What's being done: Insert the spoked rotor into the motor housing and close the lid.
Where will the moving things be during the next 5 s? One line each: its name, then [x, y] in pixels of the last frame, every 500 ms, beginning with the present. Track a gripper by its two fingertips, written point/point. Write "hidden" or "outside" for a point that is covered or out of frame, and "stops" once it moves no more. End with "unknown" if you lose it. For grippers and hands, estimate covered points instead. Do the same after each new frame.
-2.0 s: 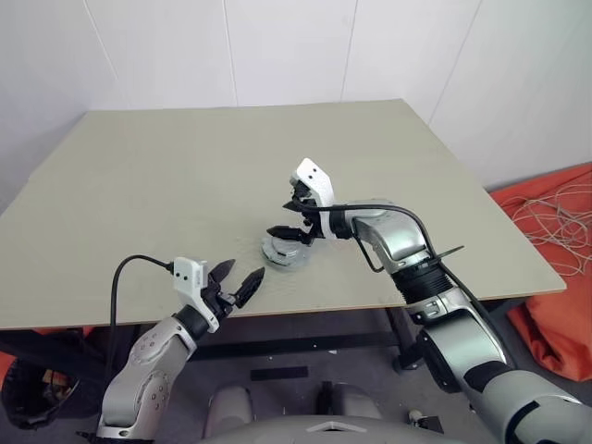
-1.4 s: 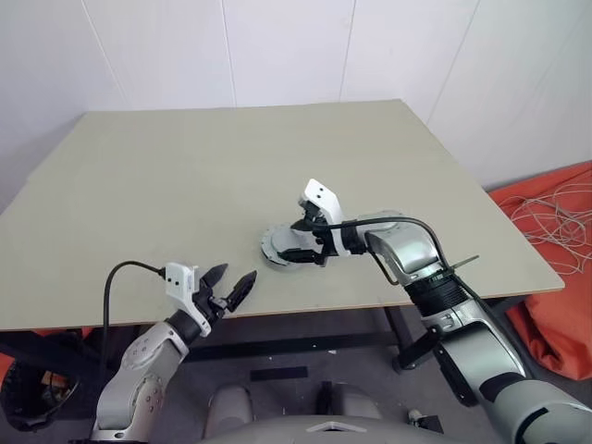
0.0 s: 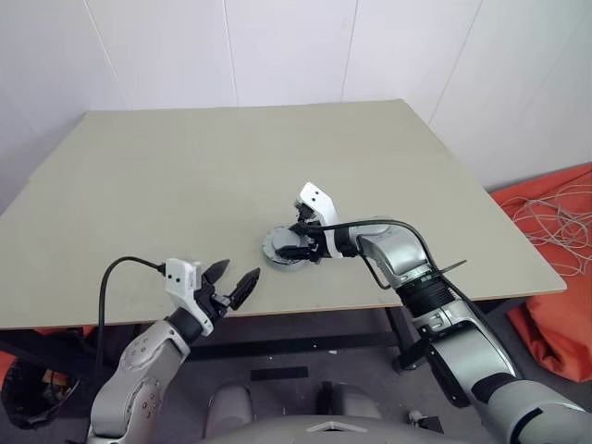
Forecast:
left gripper: [230, 259]/[260, 267] [231, 260]/[260, 269] [230, 260]/[259, 268] [228, 260]/[258, 267] [228, 259]/[258, 267] [228, 258]/[258, 266] [231, 252]/[258, 261] [245, 237]/[258, 242] [257, 238]/[265, 235] [271, 240]/[284, 233] [277, 245]/[291, 238]

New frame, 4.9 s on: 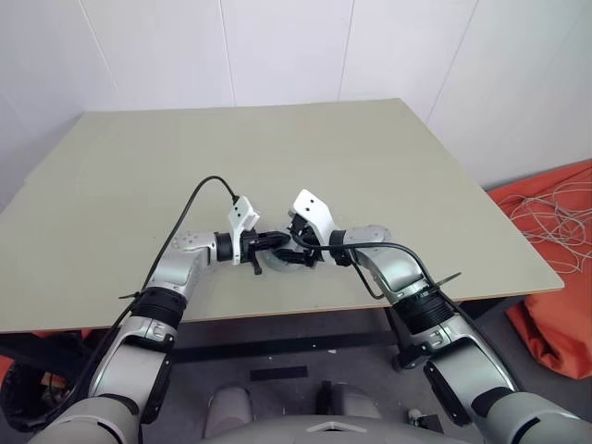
left gripper: [277, 245]/[290, 238] [278, 246]/[292, 239] [278, 247]/[294, 240] [279, 247]/[295, 239] [279, 246]/[296, 238] [279, 246]/[296, 238] [279, 246]/[296, 238] [279, 246]/[296, 237] [278, 245]/[295, 235] [278, 243]/[295, 231] [280, 234]/[295, 220]
right gripper: [271, 253]/[286, 228] [269, 256]/[284, 228] [290, 256]/[307, 227] [296, 244]/[316, 230] [303, 231]/[324, 234] [304, 239]/[326, 250] [299, 237]/[317, 255] [292, 234]/[308, 259] [291, 237]/[304, 259] [292, 241]/[302, 253] [290, 239]/[302, 252]

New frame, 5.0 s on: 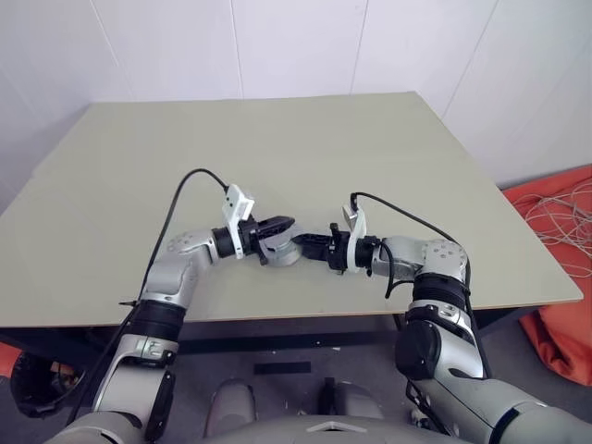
gray round lid: [280, 240] [284, 227] [274, 212] [253, 204] [253, 217] [251, 220] [250, 217] [239, 216] [183, 203] [167, 217] [159, 229]
gray motor housing: [280, 246] [284, 233] [274, 218] [253, 212] [253, 224] [251, 227] [250, 224] [240, 222] [184, 209] [168, 224] [159, 236]
left gripper: [280, 234]/[295, 220] [246, 250]/[253, 234] [237, 269]/[237, 249] [247, 246]/[237, 227] [247, 237]/[239, 216] [246, 232]/[243, 216] [245, 228]/[241, 212] [233, 227]/[229, 209] [182, 214]/[177, 195] [168, 227]/[161, 210] [161, 238]/[153, 220]
right gripper: [290, 239]/[302, 252] [293, 226]/[303, 239] [285, 213]/[296, 225] [266, 205]/[278, 218] [265, 217]/[276, 230] [263, 221]/[275, 233] [264, 216]/[274, 230] [275, 197]/[287, 223] [281, 204]/[300, 223] [281, 208]/[300, 226] [281, 210]/[300, 228]

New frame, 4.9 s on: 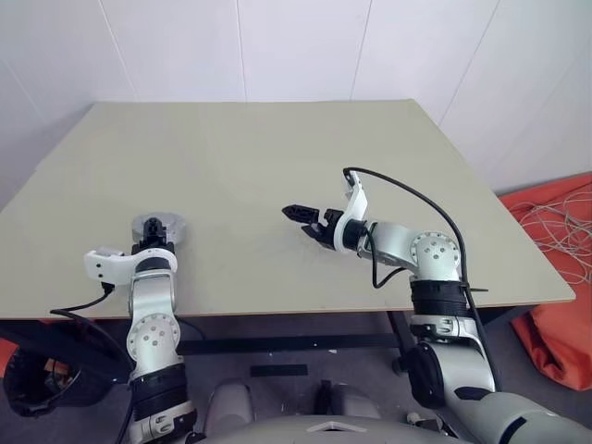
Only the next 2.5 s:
gray round lid: [159, 227] [156, 241] [159, 250] [165, 249] [164, 249] [159, 251]
gray motor housing: [160, 233] [157, 246] [160, 255] [167, 253] [166, 254] [161, 256]
left gripper: [161, 236]/[154, 218] [160, 248]/[153, 227] [162, 264]/[155, 245] [186, 252]/[205, 234] [185, 240]/[221, 238] [182, 232]/[222, 235]
right gripper: [281, 210]/[301, 228] [278, 209]/[298, 228] [276, 212]/[296, 230] [293, 223]/[319, 237] [319, 225]/[351, 219] [331, 228]/[366, 221]

